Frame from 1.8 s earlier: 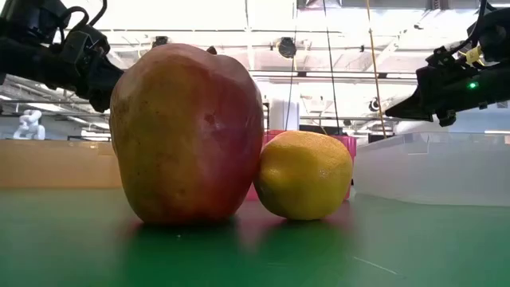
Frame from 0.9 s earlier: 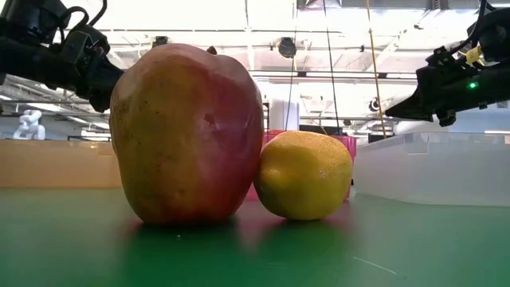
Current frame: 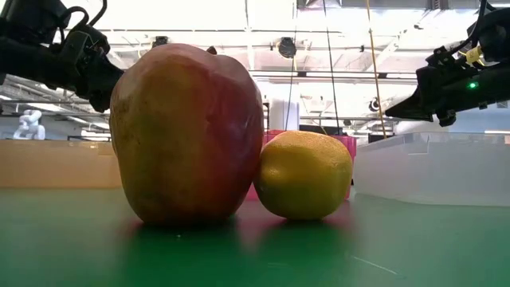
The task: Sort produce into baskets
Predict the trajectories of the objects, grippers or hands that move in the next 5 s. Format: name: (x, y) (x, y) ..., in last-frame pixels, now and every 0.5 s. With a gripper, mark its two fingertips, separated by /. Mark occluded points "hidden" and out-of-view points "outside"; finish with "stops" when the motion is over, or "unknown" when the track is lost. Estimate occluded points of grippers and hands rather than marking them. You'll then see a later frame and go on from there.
robot's left gripper: (147, 101)/(144, 87) (147, 101)/(144, 87) (147, 101)/(144, 87) (147, 101)/(144, 87) (147, 101)/(144, 87) (147, 101)/(145, 89) (146, 101)/(146, 89) (150, 90)/(151, 69) (161, 47)/(159, 20) outside outside
robot's right gripper: (386, 115)/(386, 115) (386, 115)/(386, 115) (386, 116)/(386, 116) (386, 116)/(386, 116) (386, 116)/(386, 116) (385, 112)/(385, 112) (380, 97)/(380, 97) (370, 43)/(370, 43) (328, 22)/(328, 22) outside outside

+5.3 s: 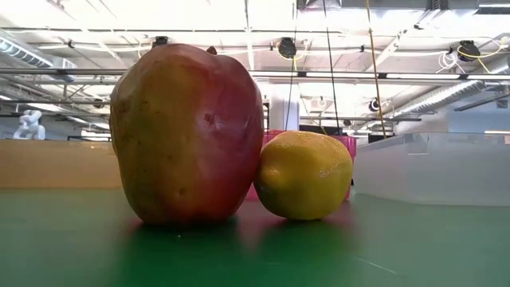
robot's left gripper: outside (79, 1)/outside outside (48, 40)/(9, 9) (50, 43)/outside (6, 80)/outside outside outside outside outside outside

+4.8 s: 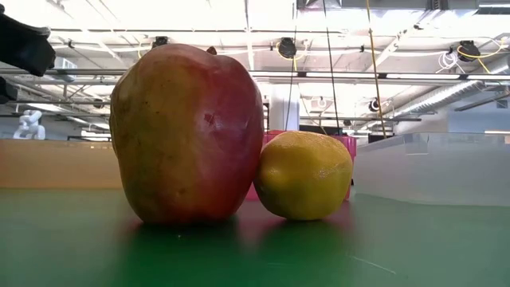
dark red oblong fruit: hidden hidden (91, 72) (98, 111) (98, 145) hidden hidden hidden hidden hidden hidden
robot's left gripper: outside (28, 84)/outside (91, 75)/(112, 70) (107, 102)/(130, 103) (93, 147)/(115, 150) (93, 151)/(117, 155) (141, 124)/(163, 114) (196, 53)/outside outside (215, 10)/outside (229, 52)/outside

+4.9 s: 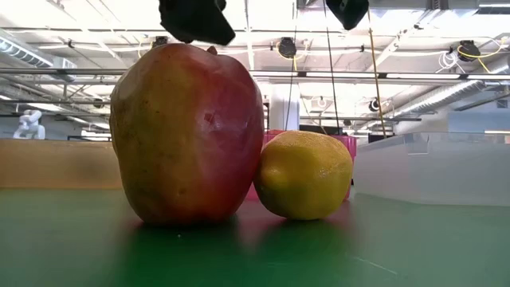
large red-and-yellow apple: (186, 134) (186, 134) (186, 134) (186, 134) (186, 134) (186, 134) (189, 136) (203, 140) stops
robot's left gripper: (228, 40)/outside (230, 70)/outside (227, 65)/(185, 24) (221, 61)/(191, 32) (226, 70)/(200, 45) (221, 71)/(194, 46) (213, 63)/(204, 55) (210, 30)/(210, 29) outside outside (236, 17)/(231, 9)
robot's right gripper: outside outside outside outside outside (302, 1)/(302, 1) (302, 1)/(302, 1) (302, 1)/(302, 1) (298, 5)/(298, 5) (298, 5)/(298, 5) (304, 5)/(304, 5)

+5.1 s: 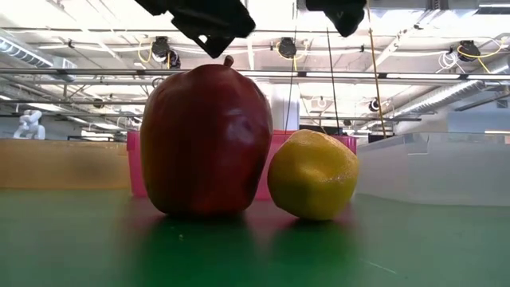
large red-and-yellow apple: (206, 140) (206, 140) (206, 141) (196, 133) (172, 109) (148, 84) hidden hidden hidden hidden hidden
robot's left gripper: (245, 26)/(238, 15) (249, 58)/(216, 23) (247, 69)/(220, 43) (233, 72)/(229, 69) outside (168, 62)/(168, 62) (133, 120)/(134, 120) (130, 119)/(138, 121) (169, 97)/(177, 86) (200, 112)/(211, 98) (251, 106)/(263, 94)
robot's right gripper: (309, 9)/(309, 9) (311, 13)/(311, 13) (311, 14)/(311, 14) (311, 14)/(311, 14) (311, 14)/(311, 14) (302, 0)/(302, 0) (298, 0)/(298, 0) (287, 4)/(287, 4) (283, 7)/(283, 7) (297, 81)/(298, 81) (338, 121)/(342, 123)

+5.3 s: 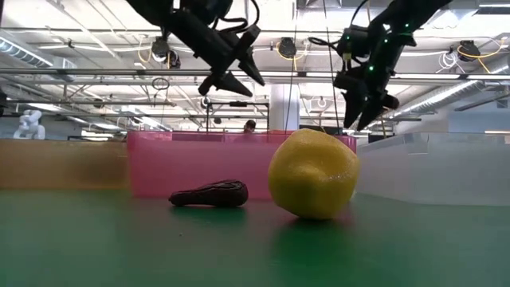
round red fruit: hidden hidden hidden hidden hidden (250, 83) (186, 84) (123, 87) (110, 103) (100, 153) hidden
robot's left gripper: (253, 95)/(264, 85) (248, 104)/(259, 94) (247, 105)/(258, 95) (220, 103)/(231, 96) (171, 86)/(182, 84) (133, 120)/(148, 118) (124, 121)/(140, 119) (126, 123)/(140, 121) (128, 124)/(142, 122) (128, 123)/(142, 121) (136, 120)/(150, 117)
robot's right gripper: (346, 130)/(358, 133) (357, 156)/(376, 154) (366, 175)/(386, 172) (371, 177)/(386, 174) (329, 137)/(343, 141) (240, 79)/(251, 90) (176, 77)/(187, 92) (116, 78)/(131, 95) (100, 90)/(119, 109) (110, 99)/(133, 122) (173, 90)/(191, 111)

